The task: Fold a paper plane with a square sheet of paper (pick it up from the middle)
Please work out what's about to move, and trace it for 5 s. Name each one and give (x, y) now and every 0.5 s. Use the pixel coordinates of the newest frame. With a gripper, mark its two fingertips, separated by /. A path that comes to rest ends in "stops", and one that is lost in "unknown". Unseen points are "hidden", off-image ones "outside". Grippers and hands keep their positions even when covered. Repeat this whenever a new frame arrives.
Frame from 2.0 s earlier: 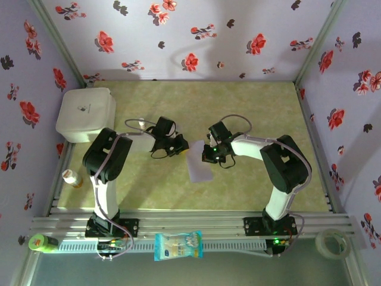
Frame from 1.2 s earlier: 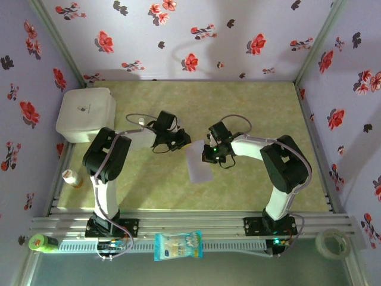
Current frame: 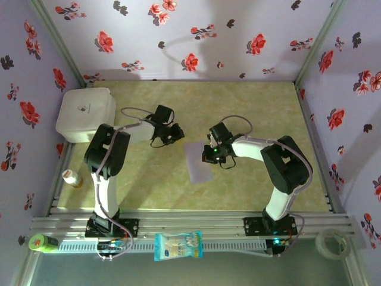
robot's left gripper: (181, 138)/(183, 137) (194, 143)/(196, 143) (192, 150)/(194, 149) (189, 150)/(191, 149) (189, 150)/(191, 149) (189, 150)/(191, 150) (192, 149)/(194, 149) (192, 146)/(197, 145) (191, 143)/(197, 144) (204, 169)/(211, 175) (204, 170)/(211, 178)
robot's right gripper: (205, 161)/(205, 161) (204, 156)/(205, 157) (217, 164)/(220, 165) (212, 172)/(216, 174) (209, 171)/(214, 175) (206, 166)/(211, 170) (206, 163)/(209, 166) (207, 165)/(208, 165) (207, 162)/(208, 163) stops

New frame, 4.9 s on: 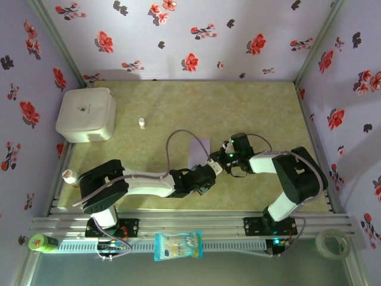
robot's left gripper: (204, 170)/(211, 178) (206, 171)/(209, 174) (207, 172)/(207, 172) (204, 169)/(204, 169) (202, 169)/(202, 169) (203, 165)/(203, 165) (203, 165)/(203, 165) (200, 162)/(200, 162) (200, 163)/(200, 163) (199, 161)/(199, 161) (197, 159)/(197, 159)
robot's right gripper: (207, 161)/(208, 162) (207, 161)/(208, 162) (207, 161)/(208, 163) (206, 160)/(209, 164) (216, 158)/(218, 160) (210, 170)/(210, 170) (208, 174)/(208, 174) (212, 173)/(212, 173) (209, 170)/(209, 170) stops

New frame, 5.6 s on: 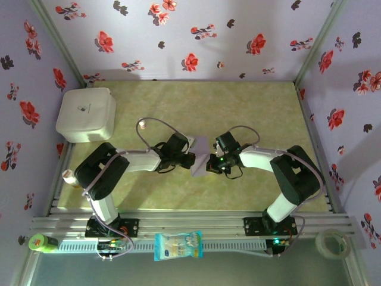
robot's right gripper: (208, 170)/(208, 170) (208, 170)/(208, 170) (208, 170)/(208, 170) (208, 170)/(208, 170) (208, 170)/(208, 170) (208, 170)/(208, 170) (208, 170)/(208, 170) (208, 170)/(208, 170) (207, 167)/(209, 168) (199, 157)/(199, 157) (199, 160)/(199, 160)

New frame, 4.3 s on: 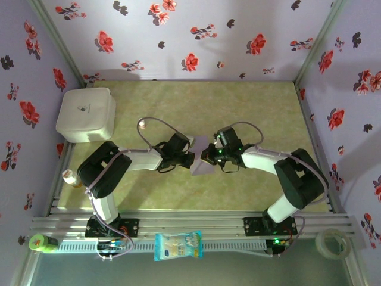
robot's left gripper: (192, 158)/(192, 158) (193, 159)/(193, 159) (193, 159)/(193, 159) (193, 159)/(193, 159) (193, 159)/(193, 159) (193, 159)/(193, 159) (194, 159)/(194, 159) (194, 159)/(194, 159) (194, 159)/(194, 159) (193, 153)/(196, 154) (204, 165)/(204, 165)
robot's right gripper: (202, 158)/(202, 158) (199, 160)/(199, 160) (200, 161)/(200, 161) (203, 161)/(203, 161) (206, 157)/(206, 157) (206, 151)/(206, 151) (210, 153)/(210, 153) (206, 153)/(206, 153) (206, 159)/(206, 159) stops

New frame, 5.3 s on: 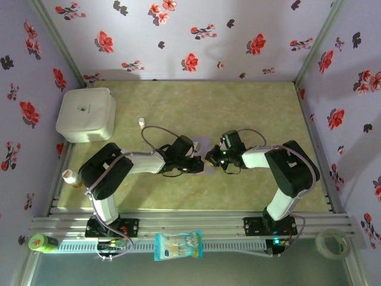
robot's left gripper: (204, 168)/(204, 168) (203, 168)/(203, 168) (201, 172)/(201, 172) (198, 170)/(198, 170) (202, 169)/(202, 169) (196, 174)/(196, 174) (194, 172)/(194, 172) (199, 164)/(199, 164) stops
robot's right gripper: (206, 159)/(206, 159) (206, 159)/(206, 159) (206, 159)/(206, 159) (206, 159)/(206, 159) (206, 159)/(206, 159) (206, 159)/(206, 159) (206, 159)/(206, 159) (206, 159)/(206, 159) (205, 159)/(206, 159) (203, 162)/(203, 162) (214, 152)/(214, 152)

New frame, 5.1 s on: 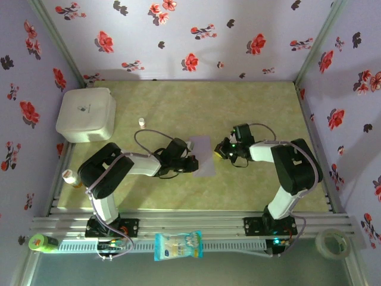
robot's left gripper: (198, 166)/(198, 166) (197, 166)/(197, 166) (204, 160)/(204, 160) (205, 168)/(205, 168) (200, 169)/(200, 169) (191, 176)/(191, 176) (204, 158)/(205, 158) (200, 167)/(200, 167) (192, 176)/(192, 176) (195, 160)/(196, 160) (195, 158)/(195, 158)
robot's right gripper: (215, 151)/(215, 151) (207, 156)/(207, 156) (207, 156)/(207, 156) (207, 156)/(207, 156) (207, 156)/(207, 156) (207, 156)/(207, 156) (207, 156)/(207, 156) (207, 156)/(207, 156) (207, 156)/(207, 156) (206, 154)/(207, 155) (210, 155)/(214, 157)

